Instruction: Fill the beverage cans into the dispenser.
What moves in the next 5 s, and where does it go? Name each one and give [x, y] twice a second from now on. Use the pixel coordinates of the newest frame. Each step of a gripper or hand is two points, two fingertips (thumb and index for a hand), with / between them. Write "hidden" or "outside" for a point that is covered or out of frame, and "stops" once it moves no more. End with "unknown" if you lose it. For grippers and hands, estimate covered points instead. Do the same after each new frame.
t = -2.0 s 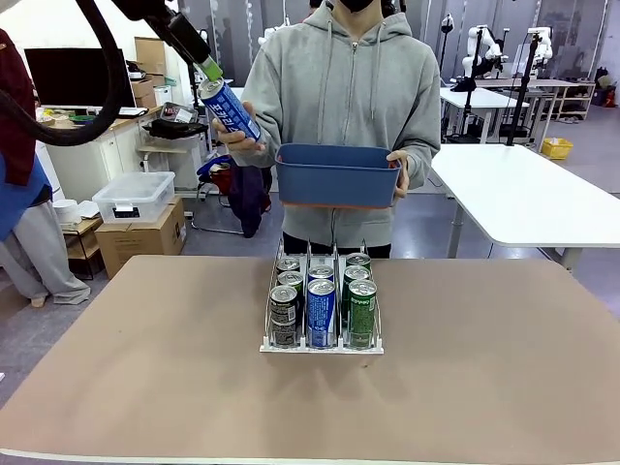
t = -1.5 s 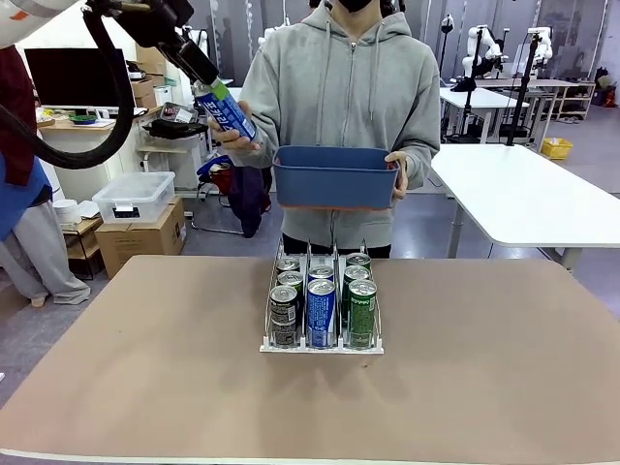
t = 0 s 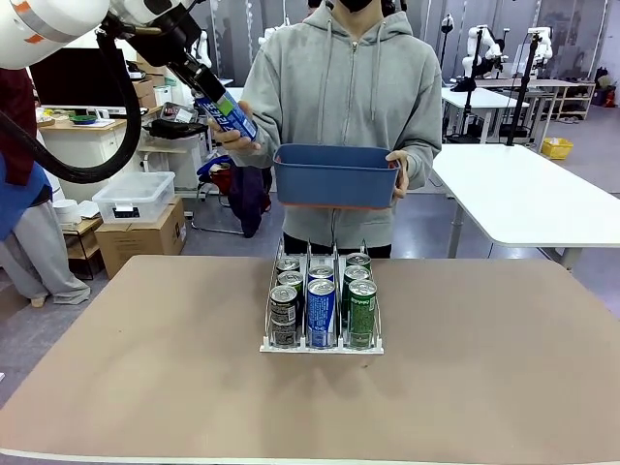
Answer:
blue Pocari Sweat can: [226, 113] [223, 110] [222, 110] [222, 113] [222, 114] [223, 120] [226, 134] [230, 160] [234, 220] [239, 233] [265, 269]
blue plastic bin: [336, 176] [335, 176] [334, 175] [331, 173] [324, 170] [323, 170] [332, 168] [340, 166] [342, 166] stops
hand on the left: [243, 102]/[220, 129] [241, 99]/[218, 127] [240, 99]/[217, 126] [241, 96]/[207, 130] [252, 112]/[221, 155] [270, 145]/[270, 184] [280, 143]/[276, 182] [289, 141]/[282, 180] [293, 141]/[285, 180] stops
hand on the right: [387, 157]/[395, 191] [385, 157]/[394, 191] [384, 157]/[393, 191] [381, 155]/[390, 189] [375, 151]/[383, 185] [374, 150]/[381, 183] [382, 147]/[390, 181] [390, 145]/[398, 179] [392, 144]/[399, 177] stops
robot's left gripper: [228, 111]/[217, 103] [227, 109]/[213, 99] [227, 108]/[213, 99] [227, 108]/[213, 99] [227, 109]/[213, 99] [227, 109]/[213, 99] [229, 112]/[214, 103] [238, 154]/[218, 143] [242, 218]/[225, 203] [242, 223]/[225, 207] [278, 273]/[258, 252]

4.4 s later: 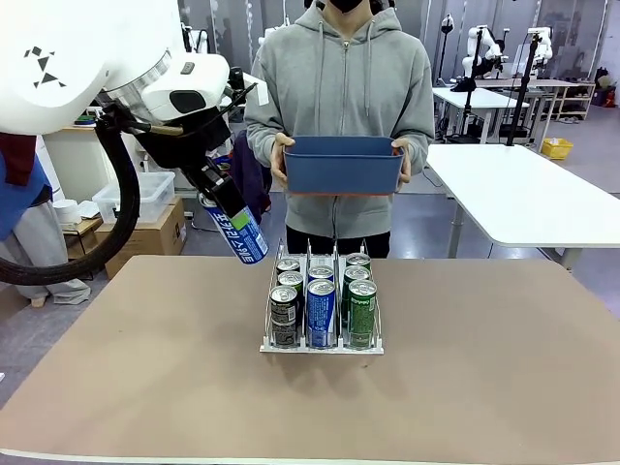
blue Pocari Sweat can: [233, 227] [259, 261] [289, 300] [305, 311] [306, 311] [312, 310] [315, 308] [312, 306] [316, 305] [322, 301] [322, 304]
blue Pocari Sweat can: [321, 313] [321, 313] [321, 313] [321, 313] [321, 313] [321, 312] [323, 309] [327, 307] [327, 306] [327, 301] [326, 300]
robot's left gripper: [242, 223]/[226, 207] [268, 257]/[249, 238] [297, 303]/[279, 279] [314, 314]/[298, 290] [312, 317]/[296, 293] [320, 314]/[305, 292] [324, 312]/[309, 291] [319, 312]/[304, 291] [322, 310]/[307, 290] [332, 304]/[316, 286] [336, 299]/[320, 282]

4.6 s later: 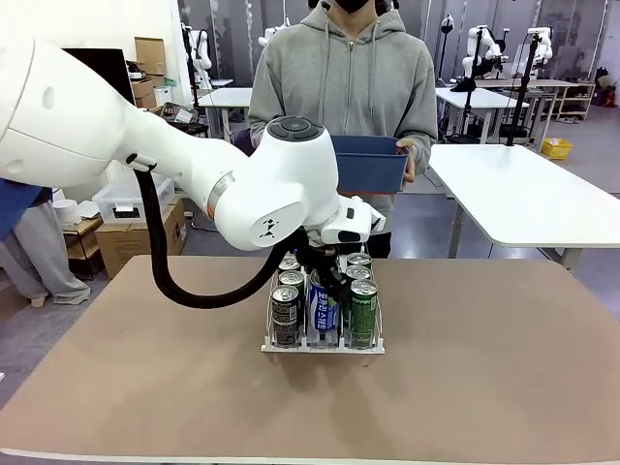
blue Pocari Sweat can: [324, 300] [322, 305] [321, 310] stops
robot's left gripper: [334, 302]/[318, 284] [337, 302]/[320, 285] [331, 311]/[314, 295] [335, 302]/[309, 276] [329, 295]/[303, 265] [326, 291]/[299, 259] [327, 293]/[301, 262] [328, 287]/[301, 256] [295, 223]/[275, 195] [234, 156]/[220, 134] [196, 92]/[187, 76]

